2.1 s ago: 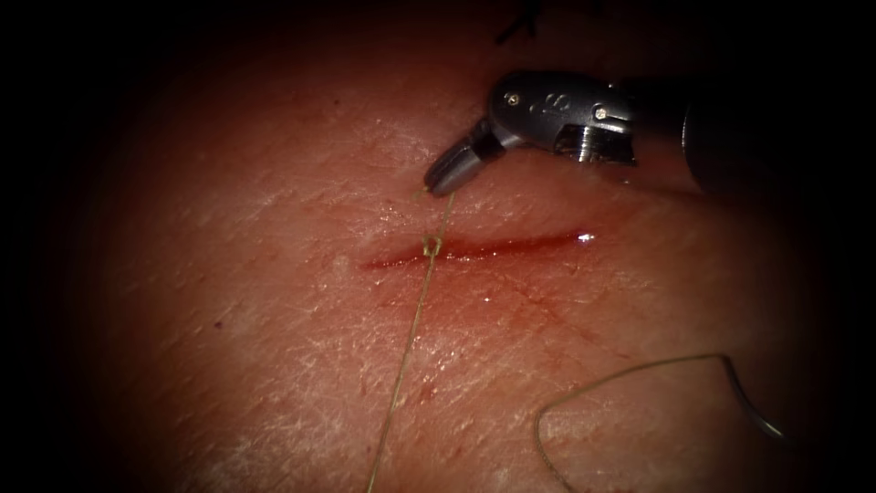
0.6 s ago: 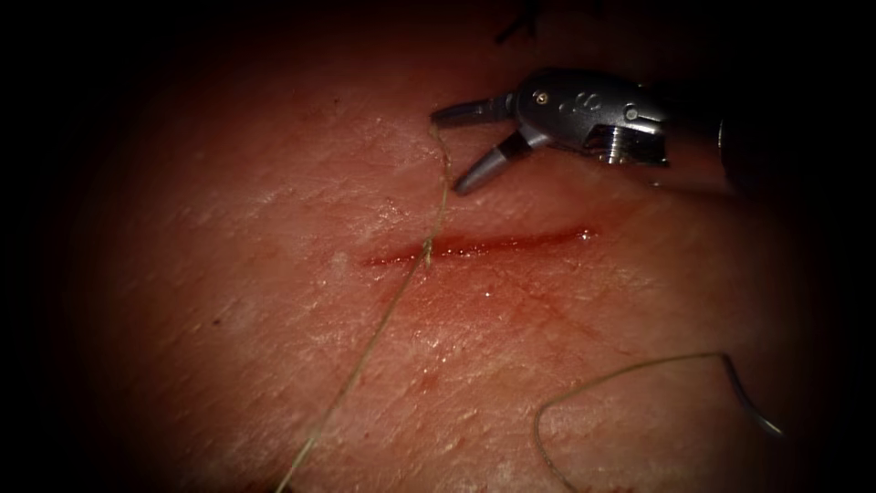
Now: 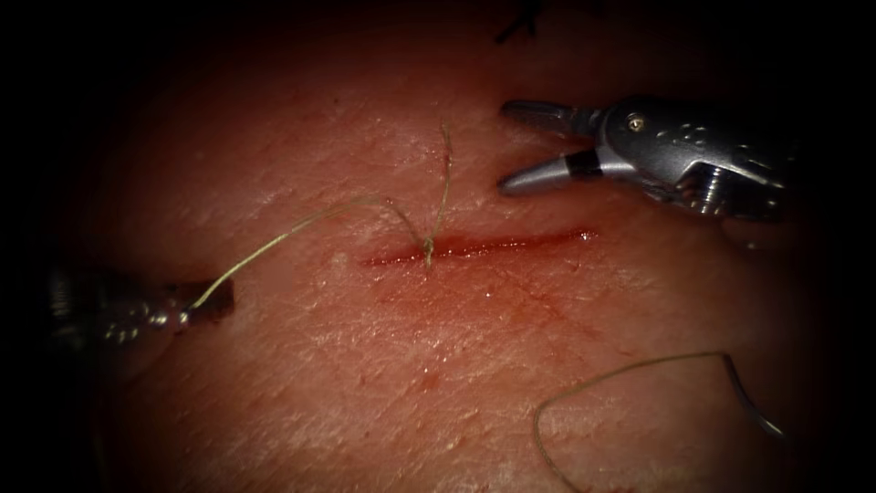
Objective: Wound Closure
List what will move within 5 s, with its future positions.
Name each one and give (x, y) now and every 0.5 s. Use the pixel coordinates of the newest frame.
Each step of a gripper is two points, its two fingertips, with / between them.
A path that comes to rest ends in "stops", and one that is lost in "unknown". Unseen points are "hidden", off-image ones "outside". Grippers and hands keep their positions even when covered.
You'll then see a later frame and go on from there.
pale green suture thread: (345, 253) (328, 226) (332, 231) (353, 265) (375, 302) (385, 307) (384, 303) (383, 301) (390, 301) (402, 301) (409, 297)
left gripper: (231, 288)/(233, 304) (238, 226)/(239, 242) (249, 217)/(251, 234) (312, 182)/(315, 198) (367, 213)/(369, 228) (373, 207)/(374, 223) (378, 206)/(379, 222) (376, 228)/(377, 243) (385, 247)/(386, 261) (396, 260)/(399, 274) (405, 256)/(408, 270)
right gripper: (501, 110)/(500, 186) (380, 109)/(377, 122) (338, 103)/(335, 116) (380, 192)/(379, 205) (382, 240)/(381, 254) (373, 283)/(373, 297) (358, 280)/(357, 294) (358, 217)/(355, 251) (384, 163)/(366, 225) (424, 168)/(399, 216) (451, 180)/(421, 212)

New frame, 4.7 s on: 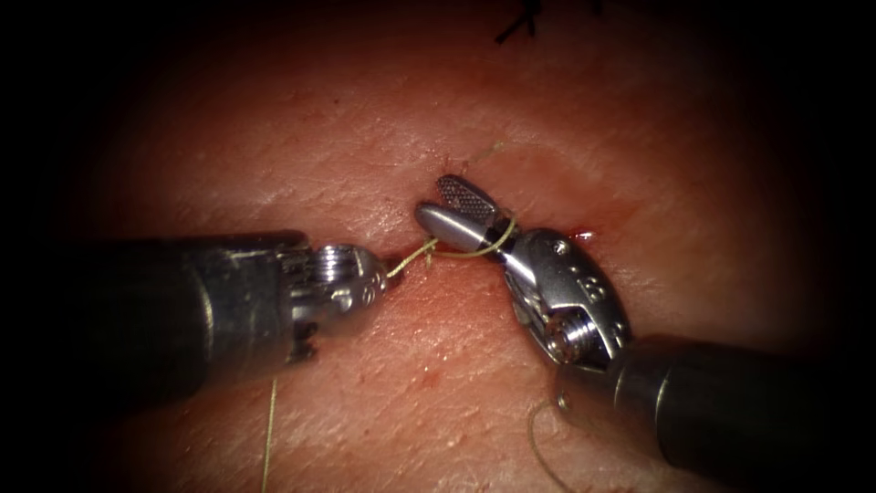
pale green suture thread: (408, 301) (410, 294) (412, 288) (410, 285) (403, 285) (397, 285) (399, 295) (403, 301) (411, 301) (411, 299) (397, 288)
left gripper: (400, 266)/(402, 279) (409, 249)/(411, 263) (418, 233)/(420, 247) (414, 225)/(415, 240) (401, 224)/(403, 239) (389, 223)/(390, 237) (382, 263)/(383, 278) (382, 286)/(384, 301) (394, 282)/(397, 297) (396, 286)/(397, 301) (363, 264)/(364, 281)
right gripper: (441, 179)/(418, 211) (457, 180)/(423, 213) (474, 181)/(429, 214) (475, 183)/(429, 218) (466, 187)/(424, 223) (457, 190)/(420, 229) (455, 182)/(419, 216) (459, 174)/(422, 205) (474, 168)/(433, 199) (449, 162)/(442, 168) (446, 188)/(439, 196)

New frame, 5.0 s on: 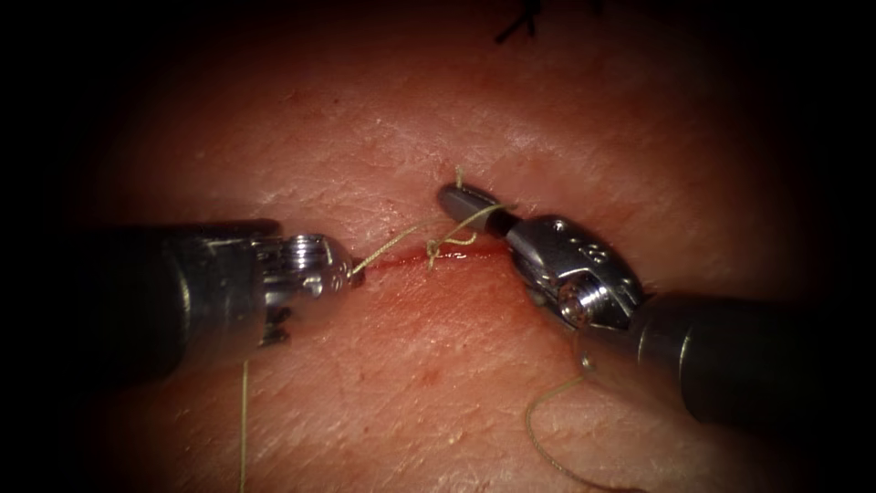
pale green suture thread: (397, 288) (365, 263) (333, 239) (309, 221) (318, 226) (327, 228) (323, 228) (309, 228) (293, 231) (271, 230) (276, 230)
left gripper: (363, 264)/(364, 281) (360, 178)/(359, 193) (357, 92)/(353, 105) (355, 23)/(349, 34) outside outside outside (356, 0)/(352, 10) outside outside outside
right gripper: (446, 188)/(439, 196) (435, 230)/(428, 238) (424, 272)/(417, 281) (415, 309)/(408, 319) (426, 317)/(417, 327) (440, 319)/(432, 329) (457, 329)/(436, 362) (503, 273)/(462, 342) (484, 187)/(445, 253) (420, 170)/(382, 230) (396, 168)/(357, 227)

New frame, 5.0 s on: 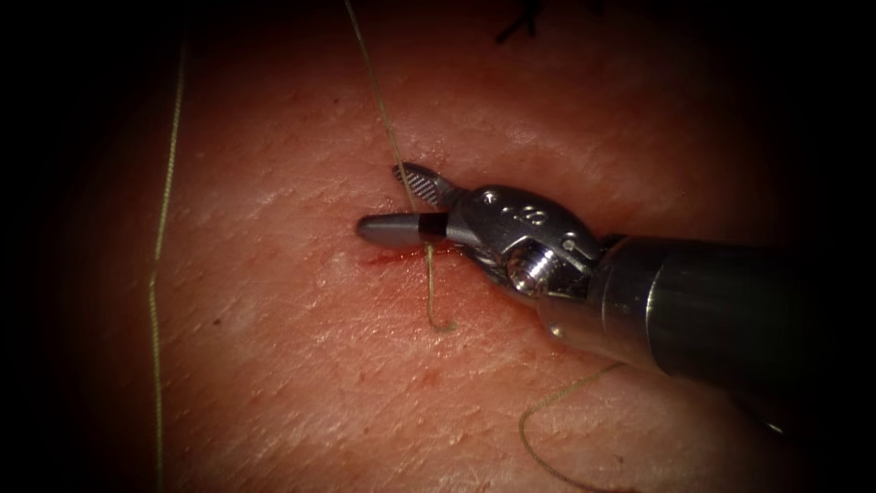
left gripper: outside outside outside outside outside (281, 16)/(261, 81) (332, 94)/(318, 163) (396, 191)/(390, 265) (459, 289)/(461, 367) (456, 301)/(457, 352) (435, 293)/(435, 308)
right gripper: (396, 168)/(357, 227) (374, 168)/(335, 227) (353, 171)/(327, 211) (388, 168)/(371, 204) (499, 178)/(466, 248) (594, 224)/(562, 292) (608, 237)/(576, 306) (602, 242)/(569, 313) (595, 247)/(563, 319) (579, 255)/(546, 328) (561, 264)/(527, 338)

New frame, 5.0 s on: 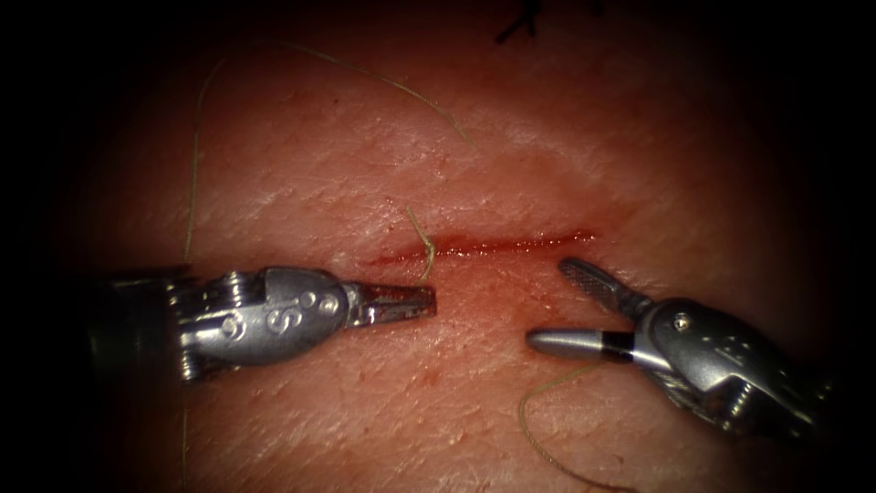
left gripper: (435, 293)/(435, 308) (391, 266)/(393, 281) (391, 262)/(393, 278) (397, 263)/(397, 279) (377, 260)/(378, 277) (281, 237)/(283, 252) (151, 200)/(153, 212) (146, 193)/(148, 205) outside outside (626, 296)/(627, 382)
right gripper: (561, 264)/(527, 338) (445, 241)/(415, 329) (383, 216)/(361, 299) (344, 203)/(331, 286) (346, 231)/(341, 269) (433, 271)/(422, 316) (571, 284)/(543, 381) (598, 247)/(564, 345) (627, 238)/(589, 337) (687, 230)/(646, 327) (768, 222)/(724, 314)

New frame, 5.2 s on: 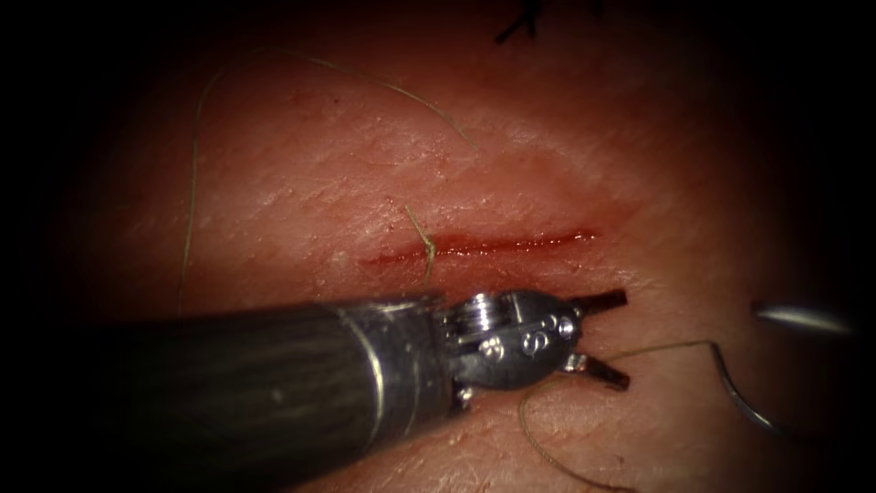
curved metal suture needle: (740, 394) (746, 438) (634, 446) (540, 384) (496, 369) (486, 387) (485, 390) (477, 385) (429, 340) (389, 287) (421, 288)
pale green suture thread: (281, 230) (278, 230) (285, 236) (279, 243) (276, 246) (274, 244) (274, 244) (274, 237) (263, 209) (276, 205) (308, 205)
left gripper: (626, 296)/(627, 382) (628, 351)/(627, 367) (446, 353)/(446, 371) (361, 306)/(362, 323) (363, 304)/(369, 363) (422, 333)/(437, 461) (524, 378)/(545, 491) (540, 402)/(546, 444) (502, 373)/(502, 405) (443, 343)/(437, 376) (463, 361)/(449, 390)
right gripper: (801, 219)/(756, 310) (747, 233)/(704, 327) (749, 234)/(705, 329) (731, 233)/(689, 329) (724, 233)/(683, 329) (723, 233)/(682, 329) (723, 237)/(680, 333) (712, 239)/(671, 336) (707, 233)/(667, 330) (636, 167)/(614, 253) (529, 181)/(515, 251)

